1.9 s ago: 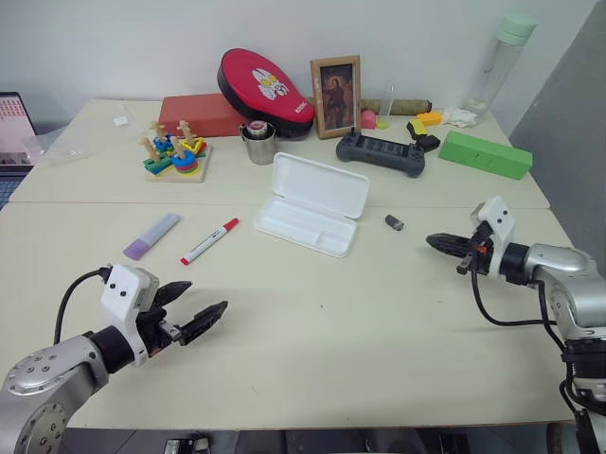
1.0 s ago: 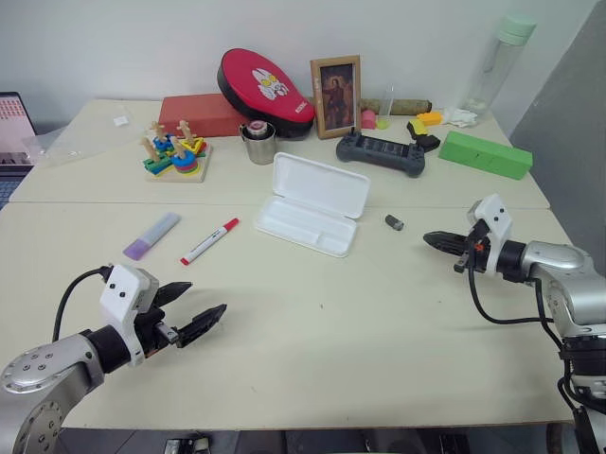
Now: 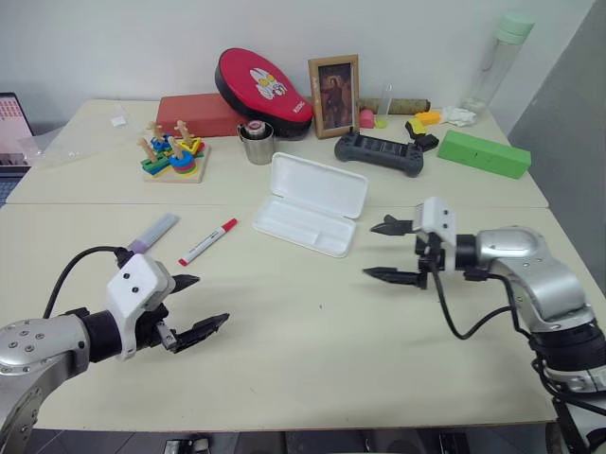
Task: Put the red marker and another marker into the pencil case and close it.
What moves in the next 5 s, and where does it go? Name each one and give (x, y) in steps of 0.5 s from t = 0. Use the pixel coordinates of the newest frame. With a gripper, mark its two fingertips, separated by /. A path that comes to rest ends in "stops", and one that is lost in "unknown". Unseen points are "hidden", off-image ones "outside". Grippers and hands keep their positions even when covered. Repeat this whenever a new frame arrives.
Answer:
white plastic pencil case: (312, 205) (311, 205) (308, 206) (309, 210) (304, 219) (299, 227) (295, 233) (294, 233) (302, 232) (304, 247) (312, 260)
left gripper: (200, 279)/(229, 315) (199, 280)/(228, 316) (198, 278)/(226, 315) (200, 275)/(228, 312) (195, 271)/(224, 307) (190, 266)/(220, 302) (187, 263)/(218, 298) (187, 261)/(218, 296) (188, 258)/(219, 294) (188, 260)/(219, 296) (188, 262)/(217, 299)
right gripper: (370, 230)/(363, 270) (317, 242)/(310, 281) (329, 242)/(322, 274) (329, 251)/(327, 267) (328, 256)/(327, 273) (328, 260)/(327, 280) (329, 260)/(327, 290) (328, 265)/(327, 294) (331, 275)/(330, 282) (337, 289)/(335, 297) (346, 304)/(345, 313)

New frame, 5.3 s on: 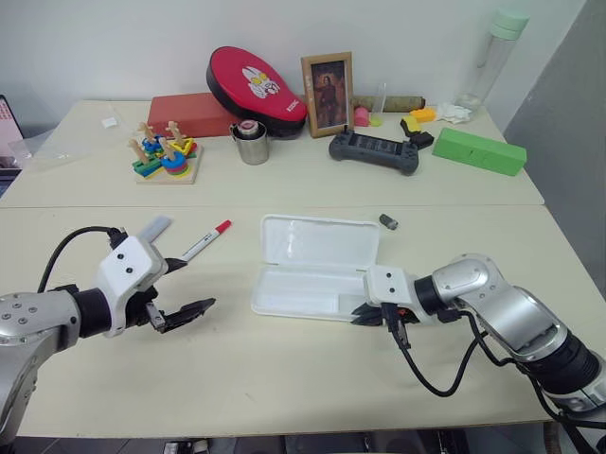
red and white marker: (207, 242) (207, 242) (207, 242) (207, 242) (205, 243) (201, 244) (201, 245) (204, 250) (210, 272) (237, 282) (298, 272)
left gripper: (187, 263)/(215, 301) (179, 251)/(209, 287) (168, 236)/(201, 269) (165, 225)/(199, 254) (188, 231)/(215, 250) (199, 239)/(217, 250) (201, 241)/(213, 247) (204, 245)/(212, 252) (211, 266)/(218, 275) (239, 276)/(245, 286) (300, 268)/(302, 279)
right gripper: (351, 313)/(350, 323) (349, 291)/(349, 312) (345, 262)/(345, 296) (342, 237)/(342, 282) (344, 233)/(342, 277) (347, 230)/(345, 275) (348, 229)/(347, 274) (349, 229)/(347, 274) (351, 230)/(349, 275) (354, 229)/(352, 273) (358, 223)/(355, 267)

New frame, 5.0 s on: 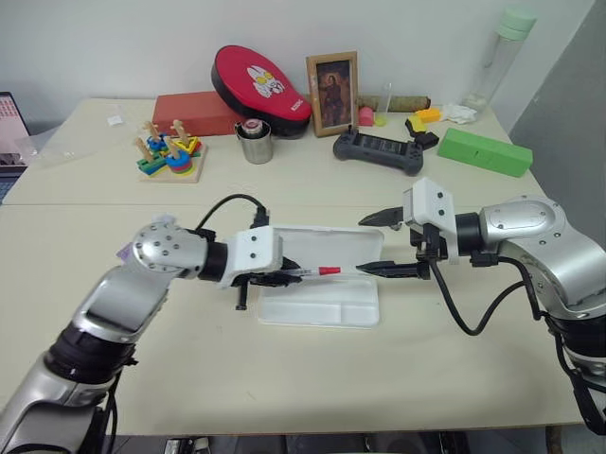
red and white marker: (298, 272) (319, 282) stops
translucent purple marker: (151, 236) (151, 236) (151, 236) (151, 236) (151, 236) (151, 236) (151, 236) (151, 238) (151, 238) (153, 235) (166, 218)
left gripper: (300, 268)/(302, 279) (321, 273)/(323, 291) (329, 267)/(329, 298) (277, 226)/(291, 264) (200, 197)/(232, 232) (148, 222)/(184, 238) (135, 227)/(171, 239) (145, 227)/(170, 236) (149, 229)/(168, 236) (151, 226)/(169, 233) (166, 208)/(183, 216)
right gripper: (358, 223)/(355, 267) (361, 223)/(359, 267) (363, 222)/(360, 266) (361, 222)/(359, 266) (354, 221)/(353, 267) (342, 219)/(341, 265) stops

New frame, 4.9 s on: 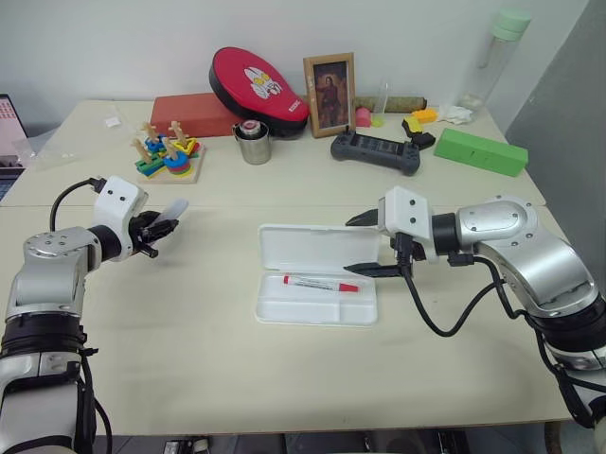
translucent purple marker: (161, 223) (186, 197) (214, 179) (261, 196) (302, 258) (300, 301) (298, 308) stops
left gripper: (161, 215)/(178, 221) (187, 184)/(205, 196) (219, 163)/(236, 179) (269, 182)/(282, 201) (309, 247)/(317, 268) (306, 291)/(310, 312) (307, 298)/(309, 320) (308, 290)/(310, 328) (301, 251)/(308, 304) (308, 204)/(322, 256) (313, 184)/(332, 234)
right gripper: (345, 224)/(343, 268) (346, 215)/(342, 258) (347, 206)/(342, 250) (356, 197)/(350, 241) (365, 205)/(360, 249) (366, 207)/(364, 251) (366, 208)/(364, 251) (366, 208)/(363, 251) (376, 205)/(371, 246) (397, 201)/(388, 236) (403, 201)/(391, 231)

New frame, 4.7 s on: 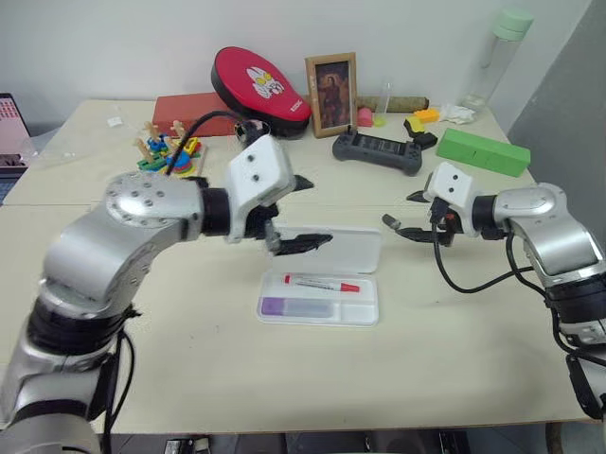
small dark grey eraser: (391, 222) (390, 222) (389, 222) (388, 221) (388, 221) (390, 217) (396, 210) (405, 202) (382, 222) (360, 267) (358, 295)
left gripper: (314, 185)/(332, 236) (312, 182)/(331, 232) (310, 179)/(330, 228) (309, 177)/(329, 224) (309, 177)/(329, 224) (308, 175)/(326, 224) (308, 158)/(328, 208) (305, 148)/(328, 197) (291, 158)/(312, 208) (280, 224)/(288, 277) (280, 251)/(281, 305)
right gripper: (406, 199)/(395, 231) (401, 203)/(389, 231) (397, 207)/(383, 231) (393, 212)/(379, 231) (391, 215)/(382, 226) (393, 212)/(386, 220) (398, 205)/(392, 213) (407, 197)/(401, 205) (382, 217)/(379, 229) (360, 260)/(358, 273) (358, 288)/(357, 300)

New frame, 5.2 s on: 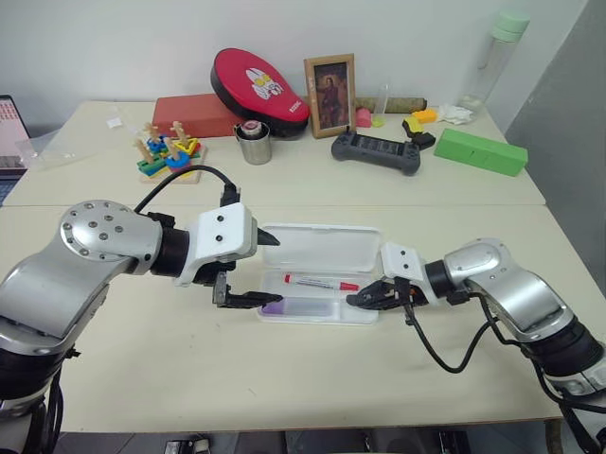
white plastic pencil case: (317, 275) (317, 275) (317, 275) (317, 275) (317, 275) (317, 276) (318, 279) (316, 290) (316, 296) stops
left gripper: (280, 244)/(283, 298) (269, 240)/(277, 293) (253, 235)/(268, 286) (234, 228)/(256, 276) (225, 227)/(249, 273) (223, 237)/(246, 282) (228, 261)/(247, 309) (236, 246)/(254, 296) (232, 241)/(252, 288) (231, 241)/(254, 286) (219, 242)/(250, 274)
right gripper: (358, 294)/(357, 306) (364, 275)/(363, 296) (371, 249)/(370, 280) (379, 227)/(377, 252) (374, 212)/(374, 215) (349, 214)/(349, 218) (335, 228)/(335, 232) (333, 255)/(334, 258) (326, 271)/(327, 275) (323, 272)/(324, 276) (338, 247)/(339, 251)

